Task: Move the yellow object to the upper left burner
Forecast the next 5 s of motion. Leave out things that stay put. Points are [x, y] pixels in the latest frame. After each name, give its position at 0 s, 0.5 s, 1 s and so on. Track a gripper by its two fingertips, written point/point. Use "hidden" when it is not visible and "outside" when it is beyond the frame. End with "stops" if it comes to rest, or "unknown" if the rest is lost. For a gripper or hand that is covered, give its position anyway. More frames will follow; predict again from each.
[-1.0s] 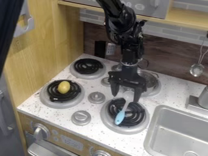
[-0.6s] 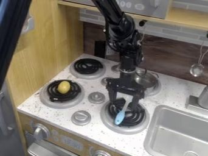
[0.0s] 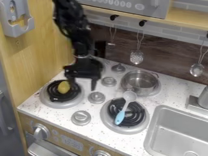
yellow potato: [64, 87] [64, 87] [64, 87] [66, 86] [71, 80] [78, 66] [80, 65] [82, 65] [83, 66] hidden hidden
black robot gripper: [72, 89]/[93, 91] [60, 81]/[80, 82] [57, 86]/[76, 87] [58, 91]/[76, 92] [64, 86]/[78, 87] [71, 71]/[85, 73] [73, 69]/[86, 71] [75, 69]/[88, 70] [75, 72]/[90, 73] [71, 76]/[89, 78] [68, 81]/[88, 82]

